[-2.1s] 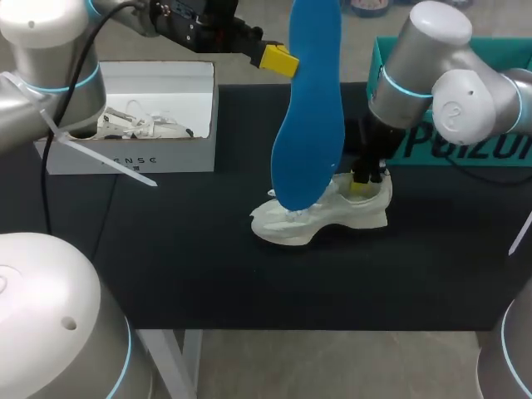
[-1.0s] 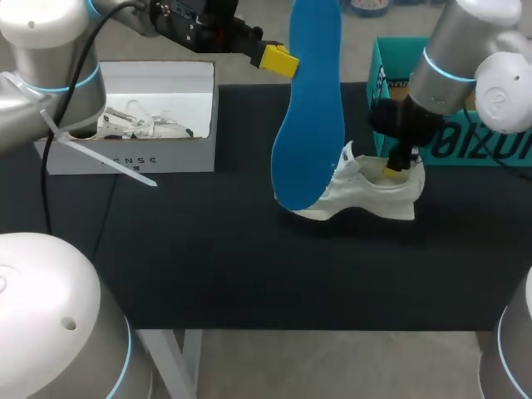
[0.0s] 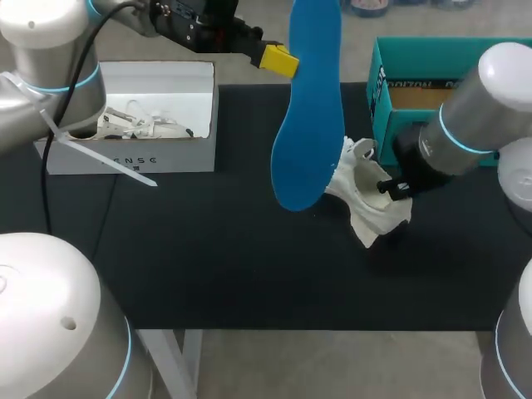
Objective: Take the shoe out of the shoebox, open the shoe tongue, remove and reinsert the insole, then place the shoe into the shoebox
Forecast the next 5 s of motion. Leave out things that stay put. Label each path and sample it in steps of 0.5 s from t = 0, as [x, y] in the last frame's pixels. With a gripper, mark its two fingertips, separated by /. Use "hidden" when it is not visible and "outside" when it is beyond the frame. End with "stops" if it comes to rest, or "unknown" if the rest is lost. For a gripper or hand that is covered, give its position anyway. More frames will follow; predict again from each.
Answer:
white sneaker: [361, 185] [373, 197] [367, 212] [357, 224] stops
blue and black insole: [311, 111] [311, 111] [311, 111] [311, 111] [311, 111] [311, 111] [311, 111] [311, 111] [311, 111] [315, 136] [322, 166]
robot's left gripper: [295, 68]/[294, 68] [295, 68]/[294, 68] [295, 68]/[294, 68] [295, 68]/[294, 68] [295, 68]/[294, 68] [295, 68]/[294, 68] [295, 68]/[294, 68] [295, 68]/[294, 68] [295, 68]/[294, 68] [306, 88]/[306, 88] [304, 140]/[303, 141]
robot's right gripper: [394, 203]/[396, 203] [409, 229]/[411, 229] [392, 243]/[394, 243] [375, 251]/[387, 253] [364, 212]/[405, 220] [389, 203]/[427, 213] [408, 178]/[436, 201] [388, 170]/[397, 206] [378, 159]/[377, 199] stops

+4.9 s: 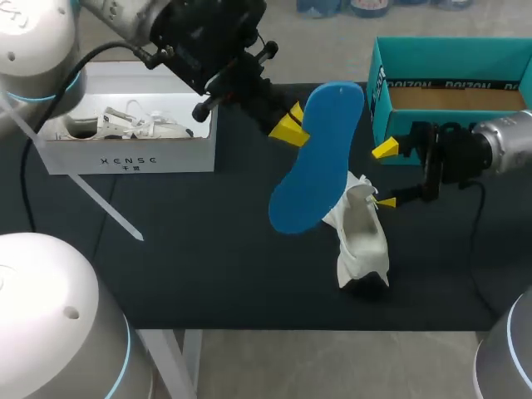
blue and black insole: [319, 160] [332, 187] [345, 214] [338, 235] [302, 246] [301, 236] [325, 226] [347, 221] [366, 214] [380, 205] [386, 206]
robot's left gripper: [306, 138]/[305, 139] [303, 140]/[302, 141] [309, 160]/[309, 161] [327, 232]/[327, 233] [287, 255]/[286, 256] [287, 234]/[286, 235] [318, 228]/[317, 229] [333, 222]/[333, 222] [354, 218]/[354, 218] [377, 206]/[377, 207] [382, 213]/[370, 225]
robot's right gripper: [375, 157]/[374, 197] [375, 157]/[374, 197] [375, 157]/[374, 197] [375, 157]/[374, 197] [374, 157]/[374, 197] [375, 157]/[374, 197] [375, 157]/[374, 197] [375, 157]/[374, 197] [375, 160]/[374, 194] [374, 175]/[374, 180] [374, 176]/[374, 179]

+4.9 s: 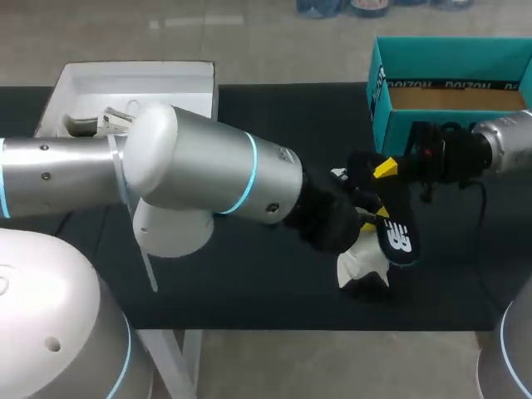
blue and black insole: [386, 206] [385, 206] [385, 205] [385, 205] [385, 205] [385, 205] [387, 207] [393, 215] [386, 212] stops
robot's left gripper: [383, 214]/[377, 220] [349, 206]/[312, 233] [325, 163]/[280, 193] [313, 150]/[267, 176] [339, 95]/[289, 113] [377, 84]/[323, 95] [380, 85]/[325, 93] [380, 85]/[325, 92] [380, 85]/[325, 92] [380, 85]/[325, 92] [365, 87]/[312, 104]

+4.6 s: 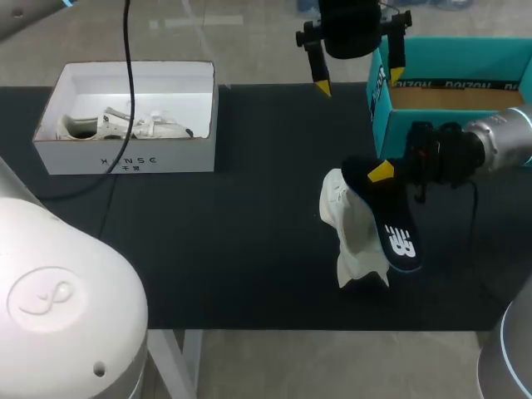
robot's left gripper: [387, 82]/[332, 91] [356, 93]/[306, 111] [349, 116]/[310, 145] [367, 139]/[345, 178] [331, 151]/[319, 191] [345, 156]/[333, 195] [371, 160]/[359, 197] [381, 173]/[370, 210] [378, 180]/[369, 210] [377, 188]/[373, 201] [377, 196]/[376, 198]

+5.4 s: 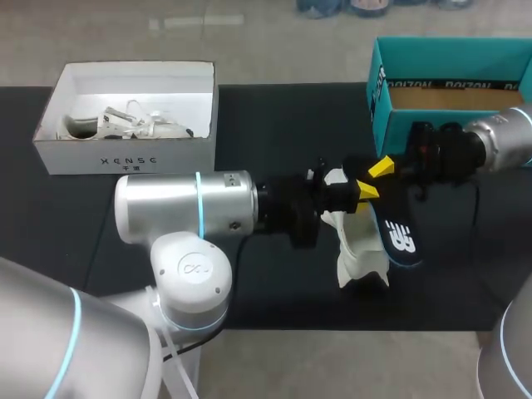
blue and black insole: [386, 208] [386, 202] [386, 196] [383, 191] [381, 186] [379, 182] [379, 181] [379, 181] [380, 191] [383, 215] [379, 236]
robot's left gripper: [377, 196]/[376, 198] [375, 191]/[375, 192] [376, 184]/[375, 186] [375, 174]/[375, 176] [371, 168]/[371, 170] [368, 170]/[367, 172] [369, 169]/[368, 171] [369, 169]/[368, 171] [372, 182]/[371, 184] [376, 205]/[375, 208] [371, 228]/[370, 231]
robot's right gripper: [371, 176]/[371, 186] [446, 170]/[450, 201] [451, 178]/[466, 204] [471, 219]/[487, 226] [472, 225]/[486, 219] [477, 239]/[489, 221] stops

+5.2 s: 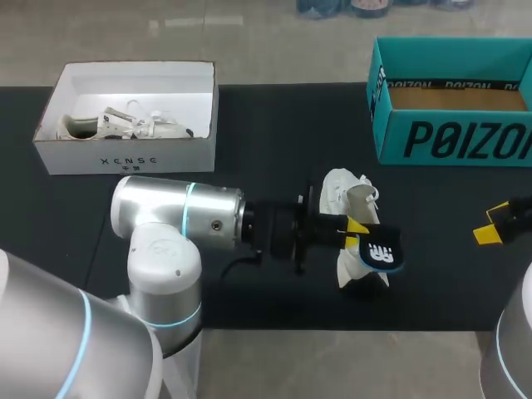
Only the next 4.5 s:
blue and black insole: [376, 244] [379, 253] [374, 251] [365, 245] [363, 239] [367, 239] [365, 238] [363, 231] [365, 225] [364, 224]
robot's left gripper: [368, 235]/[368, 237] [371, 242]/[371, 244] [367, 243]/[366, 246] [358, 239]/[357, 241] [358, 233]/[358, 235] [370, 223]/[363, 250] [370, 241]/[369, 243] [360, 233]/[359, 235] [372, 223]/[368, 239] [365, 242]/[364, 244]

